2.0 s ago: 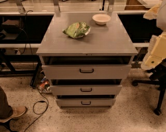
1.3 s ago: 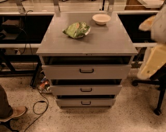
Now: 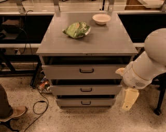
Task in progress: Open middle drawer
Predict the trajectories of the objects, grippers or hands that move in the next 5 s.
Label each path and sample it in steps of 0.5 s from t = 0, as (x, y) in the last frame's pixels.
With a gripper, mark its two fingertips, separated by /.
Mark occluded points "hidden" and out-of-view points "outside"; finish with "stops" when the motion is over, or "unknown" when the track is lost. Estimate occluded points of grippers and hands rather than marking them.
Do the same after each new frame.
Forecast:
robot gripper: (116, 72)/(125, 110) (108, 81)/(117, 114) (106, 84)/(115, 114) (102, 85)/(111, 114) (99, 86)/(108, 113) (97, 87)/(106, 112) (98, 86)/(106, 111) (99, 84)/(106, 107) (101, 81)/(106, 104) (102, 82)/(105, 103) (102, 84)/(104, 100)

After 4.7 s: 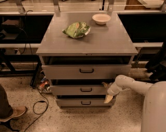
grey drawer with black handle: (86, 88) (86, 88) (86, 89) (86, 89) (86, 90) (86, 91) (86, 91) (86, 92) stops
robot gripper: (102, 83)/(105, 103) (102, 84)/(104, 98) (103, 85)/(103, 94) (103, 86)/(104, 94) (103, 87)/(104, 95) (103, 88)/(104, 97) (104, 89)/(105, 98) (105, 91)/(105, 99) stops

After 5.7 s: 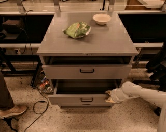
grey drawer with black handle: (86, 93) (86, 93) (86, 93) (86, 93) (86, 93) (86, 93) (86, 93) (86, 93) (86, 95) (86, 97) (86, 98)
robot gripper: (105, 92)/(105, 100) (105, 92)/(105, 100) (105, 92)/(105, 100) (105, 92)/(105, 101) (106, 93)/(107, 107) (106, 89)/(109, 111) (106, 90)/(109, 111) (107, 93)/(107, 108) (108, 96)/(107, 107) (108, 99)/(109, 108) (110, 101)/(110, 110)

